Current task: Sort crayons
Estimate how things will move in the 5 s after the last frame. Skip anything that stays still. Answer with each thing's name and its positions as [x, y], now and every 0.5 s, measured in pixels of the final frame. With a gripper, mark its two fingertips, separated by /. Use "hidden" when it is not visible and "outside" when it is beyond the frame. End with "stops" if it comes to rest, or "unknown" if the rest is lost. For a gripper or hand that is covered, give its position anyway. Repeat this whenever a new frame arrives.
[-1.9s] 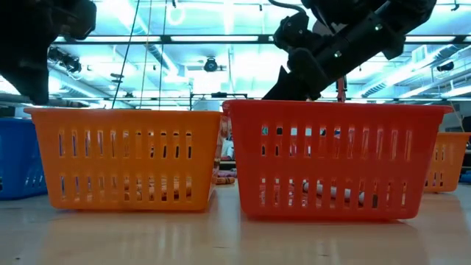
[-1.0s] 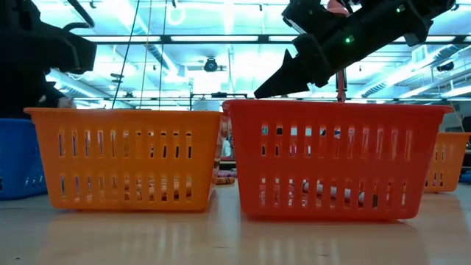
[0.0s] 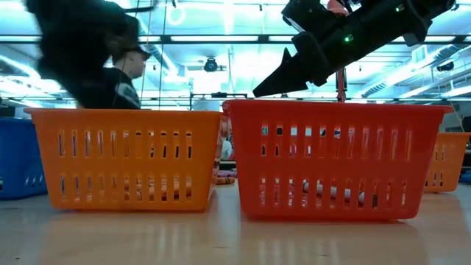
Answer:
dark crayon: hidden hidden hidden hidden hidden hidden [79, 91] [38, 86] hidden hidden hidden
robot's left gripper: [98, 117]/[102, 115] [160, 128]/[165, 126] [167, 168]/[171, 169] [162, 179]/[164, 180] [162, 178]/[162, 179] [158, 128]/[159, 127] [77, 88]/[78, 87] [38, 113]/[40, 111] [52, 123]/[58, 120] [172, 122]/[182, 119] [192, 157]/[201, 157]

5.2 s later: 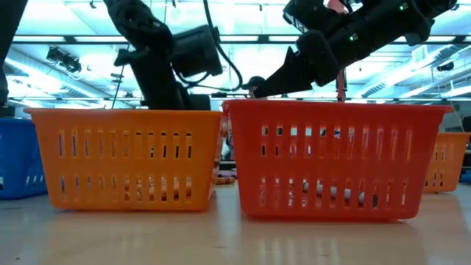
robot's left gripper: [189, 169]/[198, 170] [173, 179]/[180, 182] [168, 183]/[169, 184] [166, 158]/[167, 158] [119, 107]/[121, 106] [39, 100]/[41, 98] [10, 137]/[17, 136] [82, 119]/[90, 116] [158, 92]/[162, 98] [179, 115]/[179, 123] [204, 93]/[206, 91]
robot's right gripper: [255, 94]/[256, 93] [255, 94]/[257, 93] [255, 94]/[257, 93] [255, 95]/[257, 94] [255, 94]/[257, 94] [254, 92]/[256, 91] [254, 92]/[256, 91] [255, 93]/[256, 93] [252, 118]/[254, 119] [248, 130]/[252, 131] [249, 126]/[253, 127]

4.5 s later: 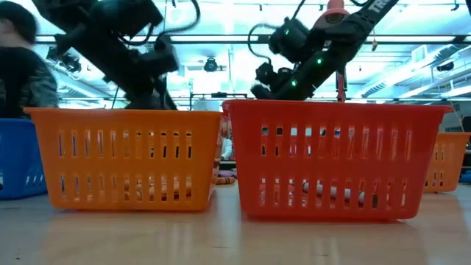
robot's left gripper: [179, 115]/[179, 123] [204, 93]/[206, 91] [226, 129]/[230, 127] [231, 147]/[236, 146] [229, 159]/[235, 158] [236, 160]/[241, 158] [230, 171]/[236, 170] [228, 172]/[230, 172] [228, 170]/[228, 170] [232, 172]/[233, 171] [237, 173]/[238, 173]
robot's right gripper: [248, 130]/[252, 131] [249, 126]/[253, 127] [261, 137]/[264, 136] [265, 135]/[268, 135] [265, 132]/[267, 131] [265, 118]/[268, 118] [267, 121]/[269, 121] stops

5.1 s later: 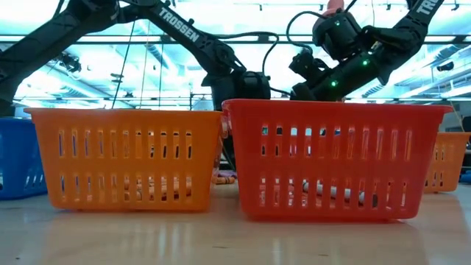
robot's left gripper: [238, 173]/[239, 173] [242, 173]/[243, 174] [242, 176]/[243, 177] [243, 178]/[243, 178] [245, 153]/[246, 153] [245, 129]/[245, 129] [241, 134]/[241, 134] [249, 115]/[249, 115] [245, 126]/[245, 126] [242, 120]/[242, 120] [214, 141]/[214, 141]
robot's right gripper: [270, 121]/[273, 120] [277, 109]/[279, 109] [277, 109]/[279, 108] [277, 109]/[279, 109] [287, 112]/[289, 111] [303, 119]/[304, 118] [334, 138]/[336, 138] [380, 155]/[384, 154] [416, 166]/[422, 164] [428, 177]/[436, 175] [416, 180]/[423, 179]

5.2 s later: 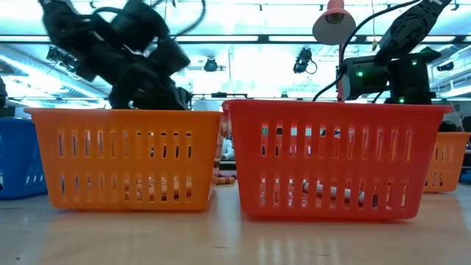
pale crayon: hidden hidden hidden hidden [305, 76] hidden [291, 194] stops
robot's left gripper: [203, 130]/[203, 130] [192, 112]/[192, 112] [194, 109]/[194, 109] [200, 93]/[200, 93] [188, 77]/[188, 77] [186, 73]/[185, 73] [187, 70]/[187, 70] [192, 69]/[192, 69] [212, 88]/[212, 88] [188, 25]/[188, 25] [177, 43]/[177, 43]
robot's right gripper: [418, 185]/[425, 183] [416, 182]/[417, 181] [397, 169]/[398, 169] [351, 126]/[353, 126] [298, 73]/[299, 76] [282, 114]/[285, 118] [298, 97]/[306, 114] [293, 85]/[298, 92] [271, 117]/[276, 119] [232, 143]/[236, 143] [226, 168]/[231, 167]

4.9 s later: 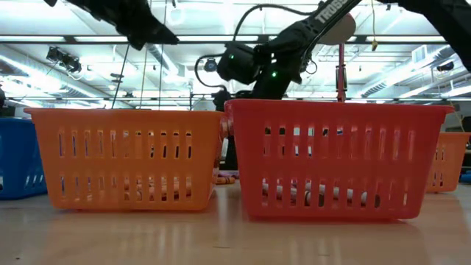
robot's left gripper: [178, 40]/[178, 40] [176, 44]/[176, 44] [175, 47]/[175, 47] [175, 47]/[175, 47] [172, 51]/[172, 51] [166, 61]/[166, 61] stops
robot's right gripper: [225, 164]/[230, 164] [236, 174]/[241, 173] [247, 179]/[249, 179] [246, 174]/[247, 174] [247, 165]/[249, 165] [269, 145]/[270, 146] [312, 121]/[313, 120] [354, 98]/[355, 98] [377, 130]/[378, 128] [283, 93]/[288, 96] [227, 138]/[233, 139]

